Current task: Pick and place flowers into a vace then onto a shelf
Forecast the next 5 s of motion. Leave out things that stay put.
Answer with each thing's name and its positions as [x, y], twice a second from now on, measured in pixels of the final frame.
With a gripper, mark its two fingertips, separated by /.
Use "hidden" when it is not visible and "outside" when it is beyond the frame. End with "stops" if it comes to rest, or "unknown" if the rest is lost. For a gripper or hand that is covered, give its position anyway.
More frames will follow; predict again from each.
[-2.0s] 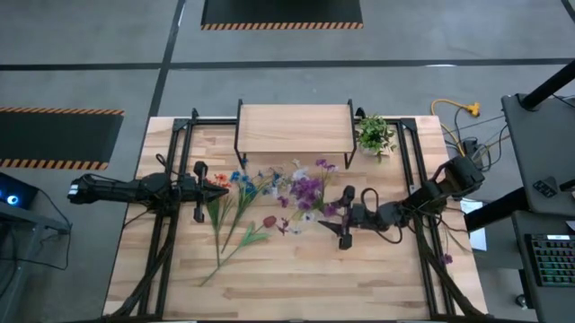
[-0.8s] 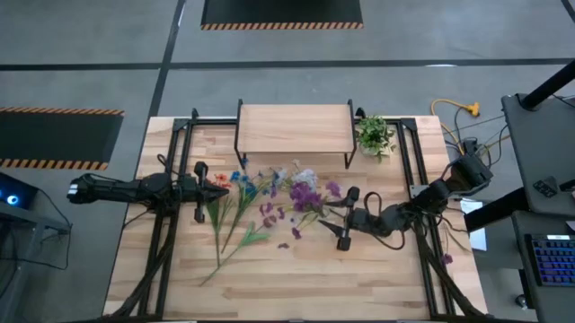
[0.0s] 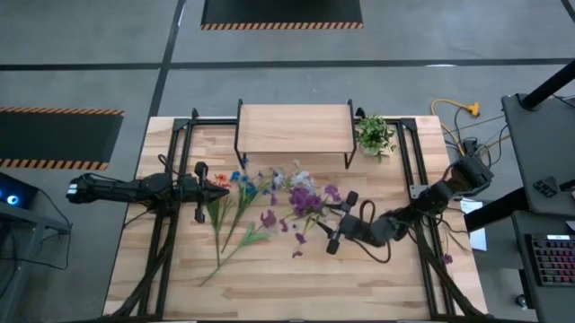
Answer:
robot's right gripper: [312, 217]/[317, 203] [313, 216]/[318, 203] [317, 210]/[318, 208] [318, 212]/[318, 212] [318, 213]/[318, 213] [316, 216]/[320, 208] [322, 220]/[328, 206] [339, 203]/[347, 191] [333, 201]/[340, 190] [332, 203]/[337, 193] [326, 209]/[330, 198]

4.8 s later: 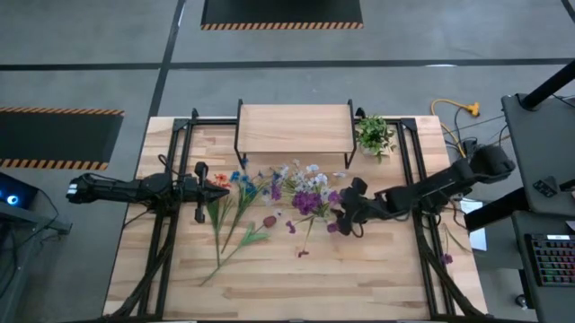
white flower bunch: [314, 194] [314, 194] [314, 193] [312, 193] [312, 192] [312, 190] [312, 180] [316, 159] [321, 143] [324, 135] [335, 133]
robot's right gripper: [329, 209]/[334, 198] [325, 205]/[329, 195] [319, 204]/[322, 194] [319, 207]/[322, 197] [321, 204]/[324, 198] [325, 198]/[325, 198] [330, 188]/[330, 188] [336, 172]/[336, 172] [340, 163]/[340, 163] [346, 164]/[346, 164] [353, 165]/[353, 165]

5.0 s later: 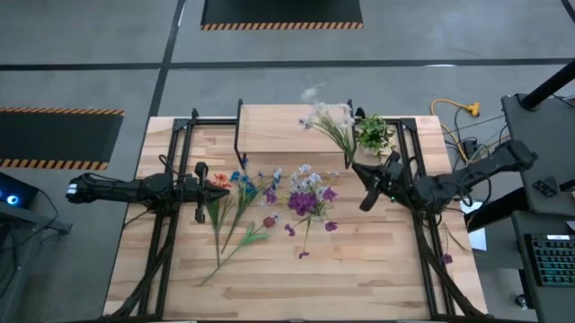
white flower bunch: [335, 133] [341, 146] [325, 167] [304, 179] [293, 181] [288, 187] [288, 190] [293, 192] [299, 191] [305, 190] [310, 193]
robot's right gripper: [353, 165]/[353, 165] [352, 180]/[352, 180] [337, 191]/[337, 191] [313, 200]/[313, 200] [308, 199]/[308, 199] [305, 205]/[305, 205] [306, 207]/[306, 207] [310, 208]/[310, 208] [313, 209]/[313, 209] [314, 210]/[314, 209] [313, 211]/[316, 202]

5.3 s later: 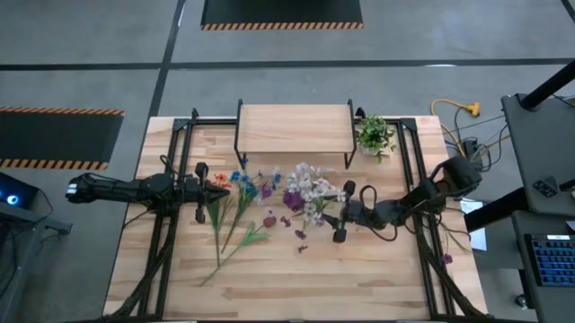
robot's left gripper: [230, 193]/[230, 193] [230, 193]/[230, 193] [230, 193]/[230, 193] [230, 193]/[230, 193] [230, 193]/[230, 193] [229, 189]/[229, 189] [223, 168]/[224, 175] [180, 160]/[179, 174] [211, 140]/[213, 152] [220, 140]/[222, 147] [237, 172]/[242, 175]
robot's right gripper: [315, 210]/[318, 197] [323, 206]/[326, 191] [341, 210]/[341, 195] [356, 213]/[354, 203] [370, 202]/[370, 201] [368, 196]/[368, 196] [372, 182]/[372, 182] [373, 181]/[373, 181] [378, 176]/[378, 176] stops

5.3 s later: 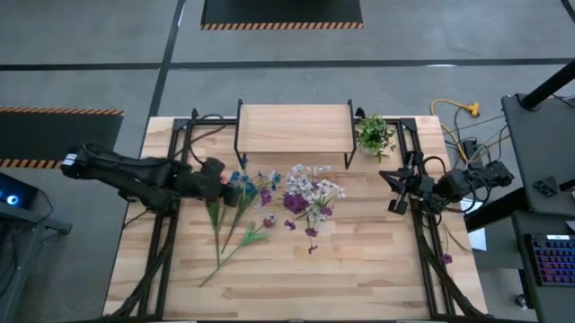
robot's left gripper: [235, 189]/[243, 192] [222, 211]/[233, 214] [210, 218]/[221, 220] [215, 226]/[226, 227] [240, 245]/[248, 251] [241, 249]/[249, 256] [239, 251]/[246, 258] [241, 250]/[247, 258] [240, 252]/[246, 259] [242, 256]/[242, 256] [246, 254]/[246, 254]

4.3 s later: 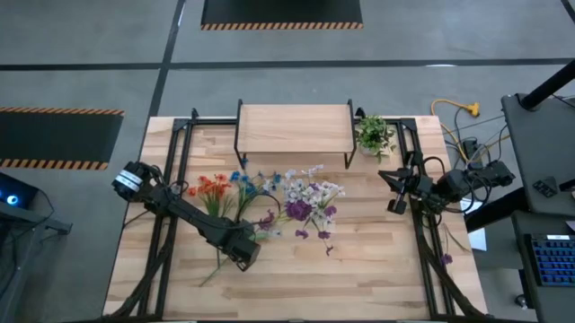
dark red tulip: [245, 242] [245, 243] [244, 244] [244, 245] [243, 246] [240, 250] [237, 257] [259, 249] [280, 241] [297, 233] [306, 228]
robot's left gripper: [240, 254]/[242, 258] [243, 255]/[243, 255] [246, 254]/[248, 257] [245, 251]/[250, 258] [245, 252]/[247, 255] [243, 255]/[243, 255] [241, 266]/[241, 266] [266, 265]/[266, 265] [293, 240]/[293, 240] [308, 224]/[308, 224] [312, 215]/[312, 215]

